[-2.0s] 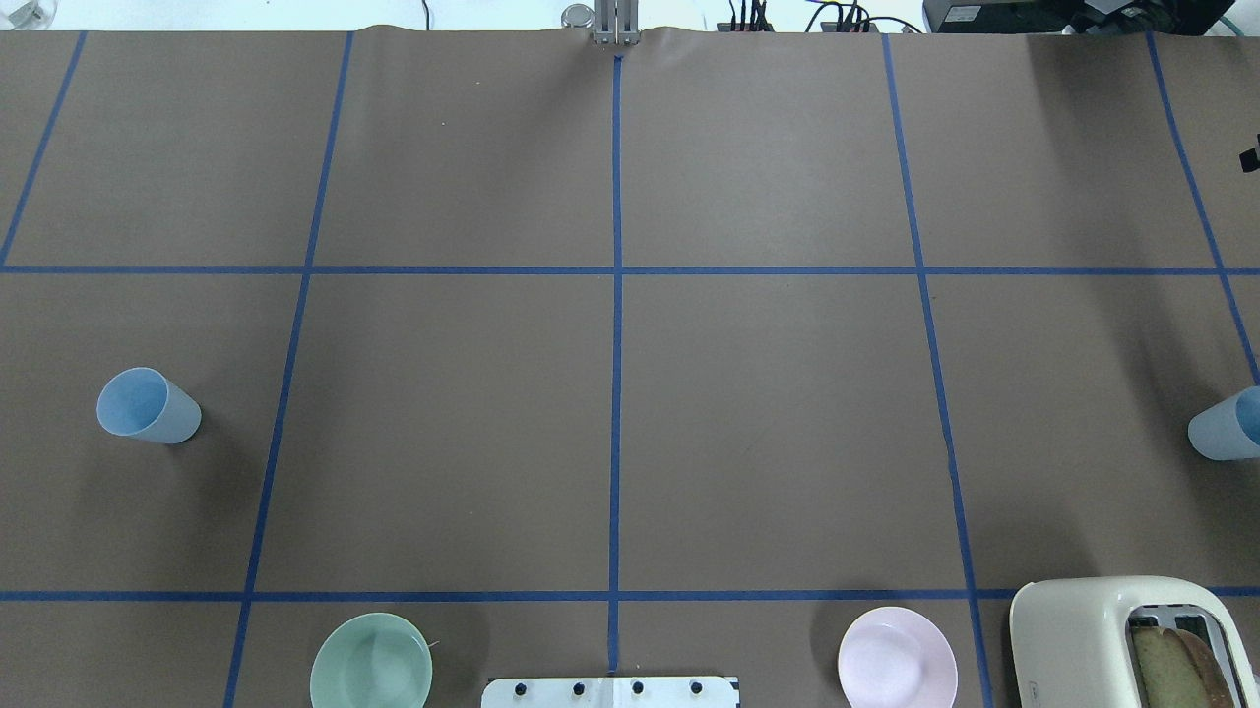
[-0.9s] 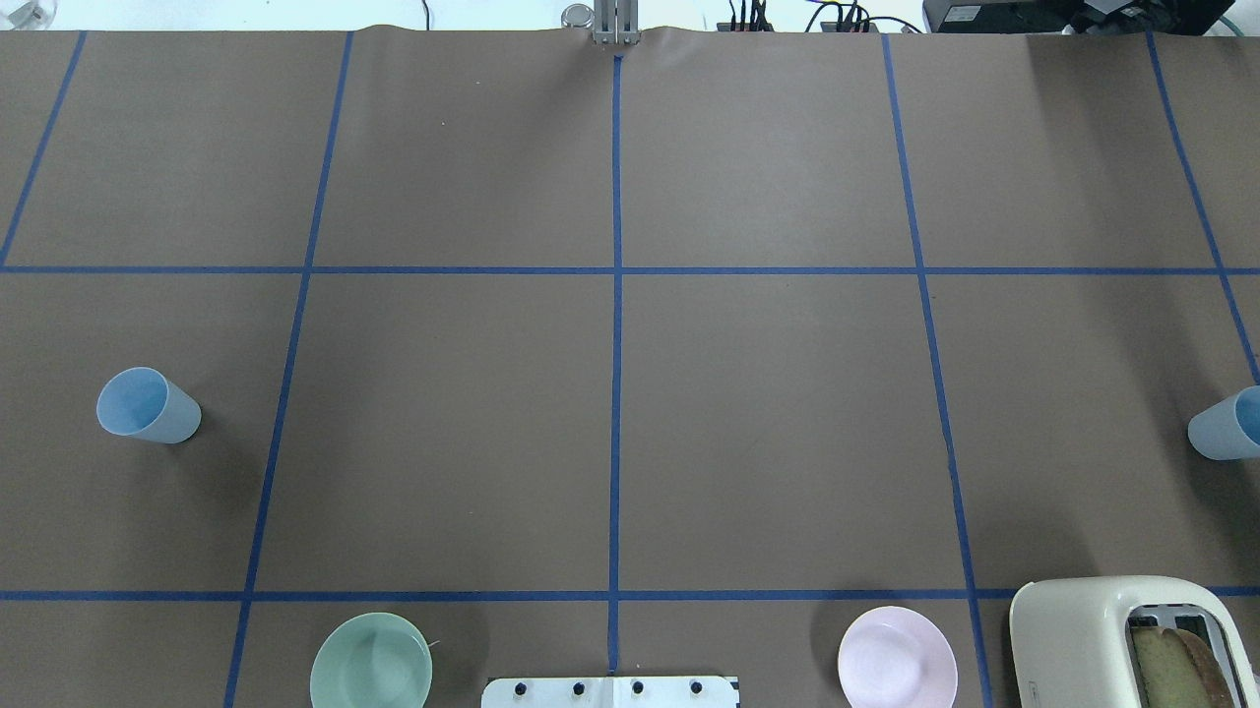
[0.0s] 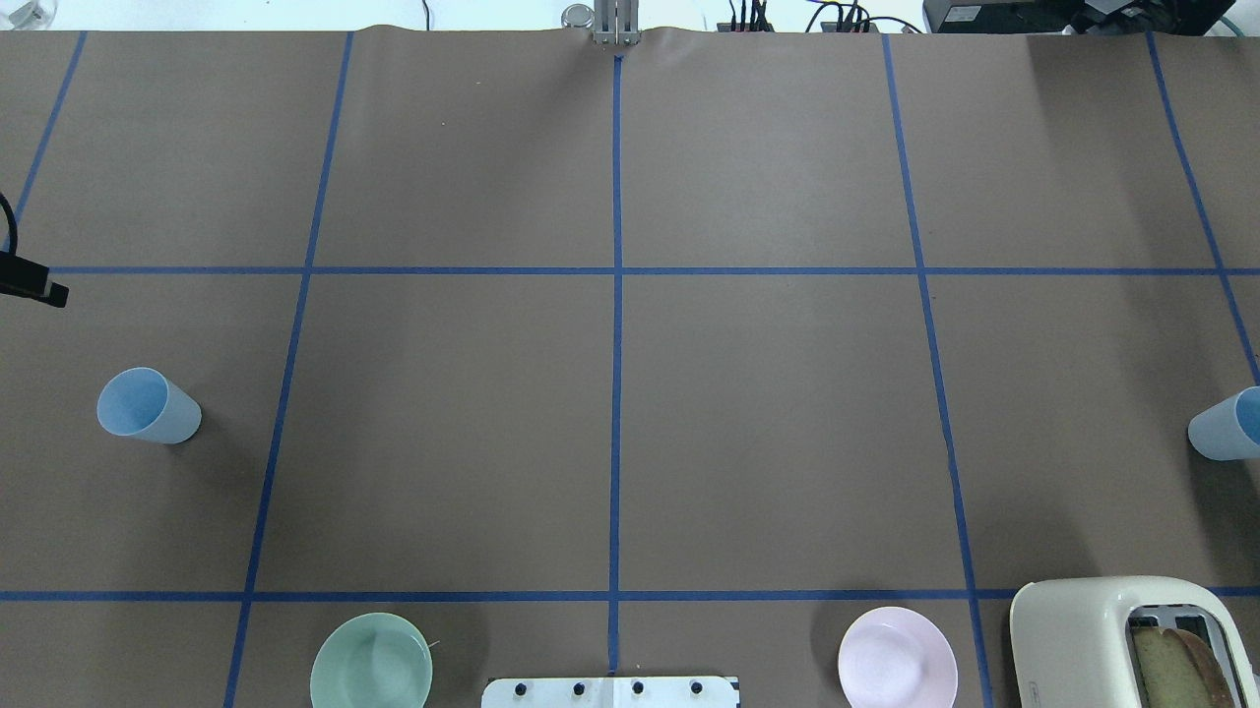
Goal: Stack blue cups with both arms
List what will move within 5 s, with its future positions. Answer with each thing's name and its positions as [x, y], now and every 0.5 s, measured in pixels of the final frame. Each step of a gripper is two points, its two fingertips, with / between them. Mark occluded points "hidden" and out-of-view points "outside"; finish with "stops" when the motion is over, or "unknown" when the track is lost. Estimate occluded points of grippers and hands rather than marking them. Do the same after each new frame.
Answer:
light blue cup: [148, 405] [148, 405] [148, 405] [148, 405] [148, 405] [217, 370] [307, 323] [422, 271] [477, 272] [494, 273] [494, 273]
robot's left gripper: outside/[59, 296] [42, 345]/[111, 348] [85, 378]/[154, 383] [89, 394]/[157, 400] [118, 403]/[144, 406] [159, 396]/[161, 396] [289, 315]/[291, 315] [388, 277]/[391, 277] [452, 276]/[454, 276] [462, 280]/[464, 280] [463, 280]/[465, 280]

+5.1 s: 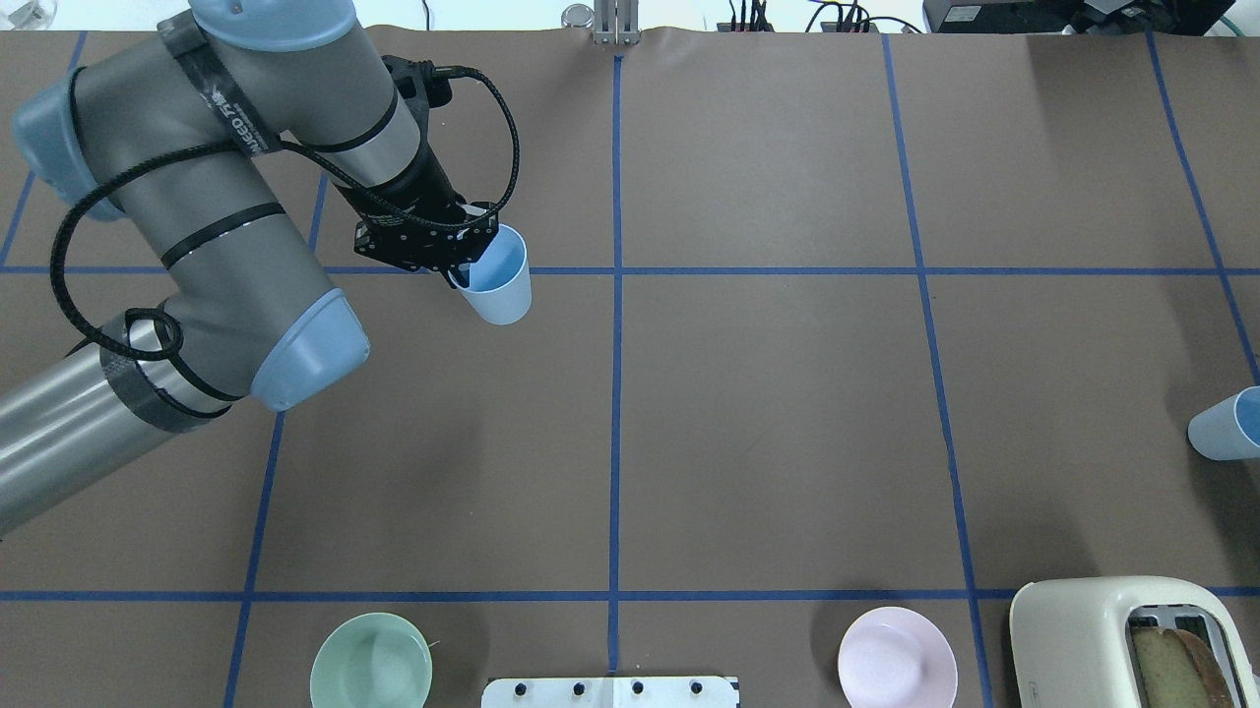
light blue cup: [494, 273] [503, 281] [539, 289] [567, 308] [589, 334] [605, 351] stops
light blue cup: [1234, 423] [1223, 405] [1181, 313] [1145, 236] [1116, 176] [1099, 139] [1097, 136] [1089, 126] [1017, 101] [887, 131] [764, 184]
robot's left gripper: [462, 280]/[465, 280] [470, 284]/[472, 284] [505, 294]/[507, 294] [548, 313]/[550, 312] [571, 344]/[573, 343] [575, 352]/[577, 352] [584, 356]/[587, 356] [561, 351]/[619, 348] [479, 268]/[553, 262] [270, 166]/[341, 166] [80, 116]/[149, 127]
robot's right gripper: outside outside [1212, 322]/[1214, 322] [1165, 208]/[1168, 209] [1137, 147]/[1140, 148] [1135, 138]/[1137, 139] [1135, 137]/[1138, 137] [1125, 126]/[1128, 127] [1064, 88]/[1067, 88] [922, 137]/[925, 137] [791, 191]/[794, 191]

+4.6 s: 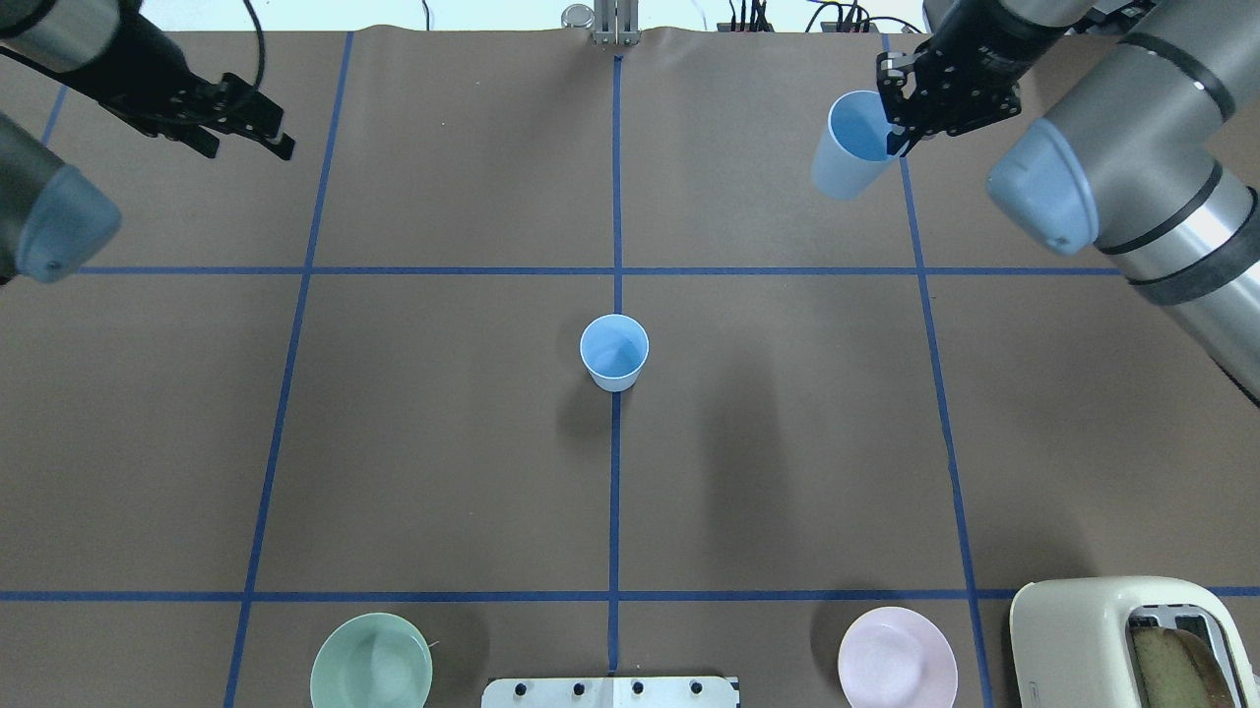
light blue cup: [856, 144] [740, 194] [668, 233] [615, 269] [602, 287] [602, 306] [605, 323] [608, 330] [610, 331] [612, 336] [612, 346]
robot's left gripper: [226, 152]/[296, 154] [46, 109]/[116, 122] outside outside outside stops
robot's right gripper: [891, 149]/[895, 149] [771, 201]/[774, 202] [702, 238]/[705, 239] [646, 271]/[649, 271] [633, 288]/[636, 288] [642, 305]/[645, 305] [636, 325]/[640, 325] [638, 330]/[641, 330] [642, 332]/[645, 332] [642, 327]/[647, 328] [628, 314]/[675, 318]

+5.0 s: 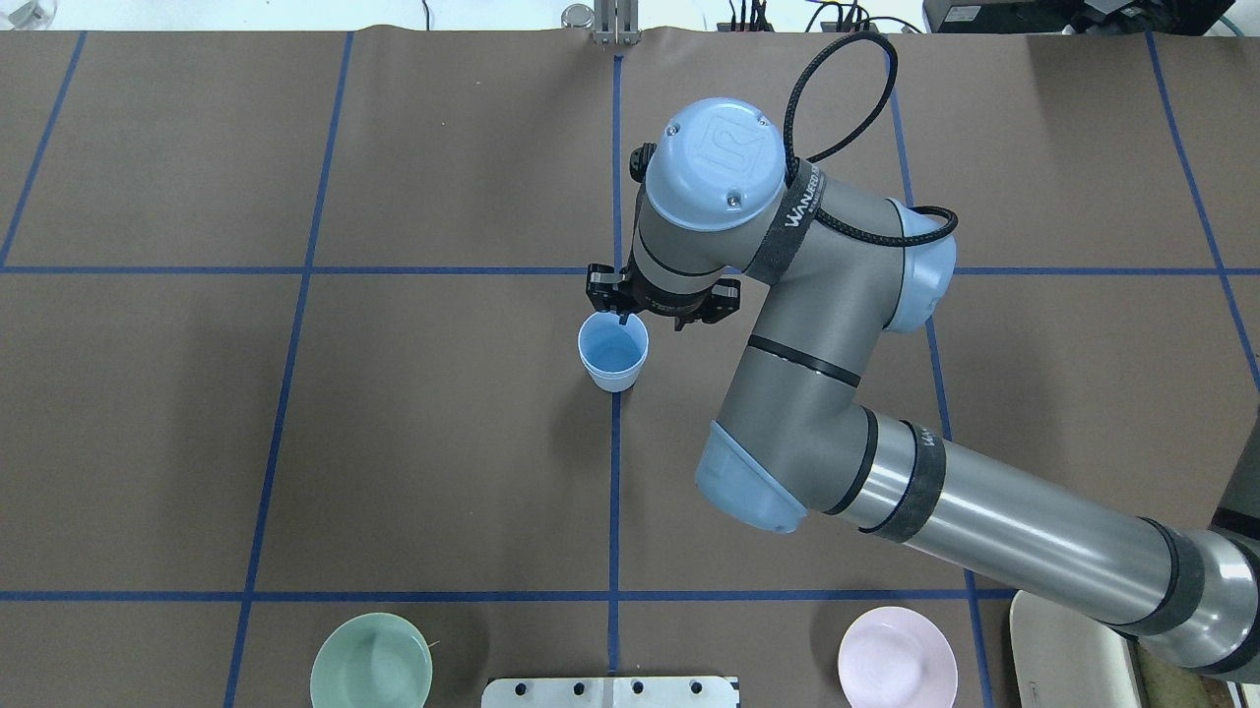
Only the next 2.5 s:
robot's right gripper: [628, 313]/[676, 318] [723, 223]/[804, 229] [935, 153]/[1016, 152] [1127, 156]/[1207, 149] [1251, 172]/outside outside

